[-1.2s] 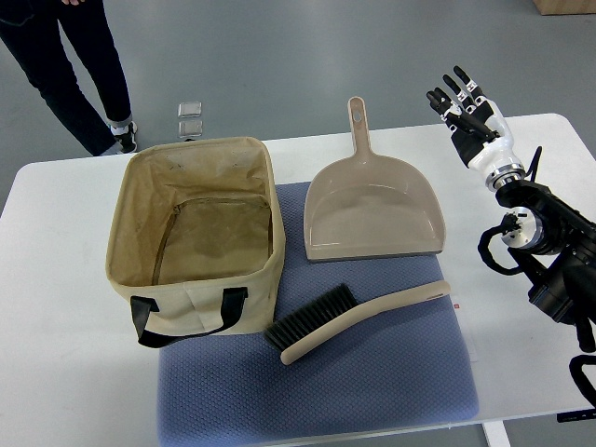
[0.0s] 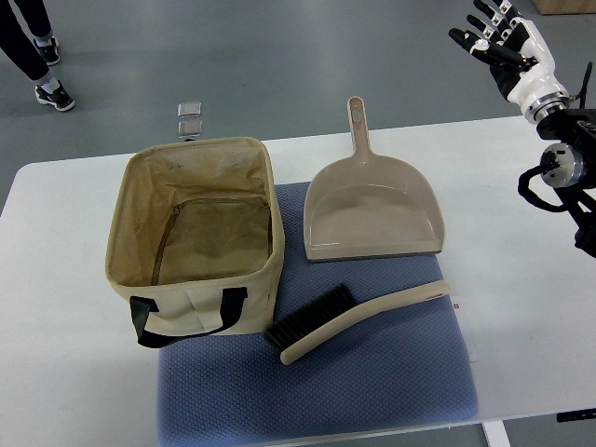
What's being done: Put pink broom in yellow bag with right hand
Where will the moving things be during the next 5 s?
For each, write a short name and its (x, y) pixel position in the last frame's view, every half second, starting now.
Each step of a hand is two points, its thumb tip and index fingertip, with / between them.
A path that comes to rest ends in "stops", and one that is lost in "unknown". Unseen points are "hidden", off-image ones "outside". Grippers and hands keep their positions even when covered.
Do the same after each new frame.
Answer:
pink hand broom with black bristles: (348, 318) (348, 318) (348, 318) (348, 318) (348, 318) (348, 318) (348, 318) (347, 321) (359, 286) (402, 182) (331, 144)
white and black five-fingered robot right hand: (472, 50)/(451, 33) (453, 133)/(415, 97) (434, 216)/(379, 162) (419, 295)/(356, 246) (407, 324)/(347, 277) (399, 322)/(351, 287) (391, 316)/(360, 295) (389, 304)/(367, 292) (406, 264)/(387, 255) (452, 166)/(434, 155) (383, 122)/(364, 112)

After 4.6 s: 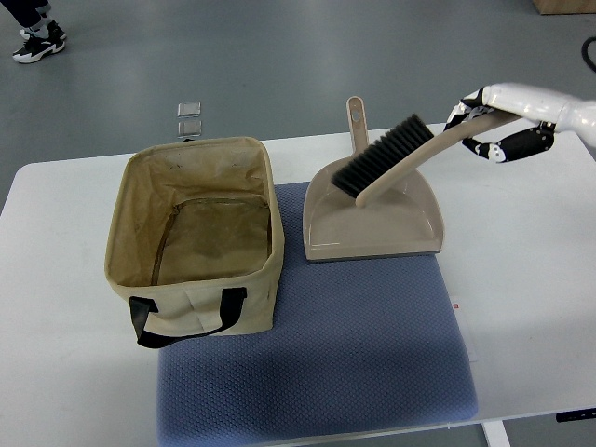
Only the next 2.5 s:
pink hand broom with black bristles: (413, 156) (312, 141) (236, 157) (210, 204) (209, 214) (209, 215)
white and black five-fingered robot right hand: (464, 142)/(446, 129) (364, 118)/(345, 108) (287, 126)/(266, 119) (269, 166)/(234, 142) (315, 112)/(292, 57) (417, 87)/(403, 49)

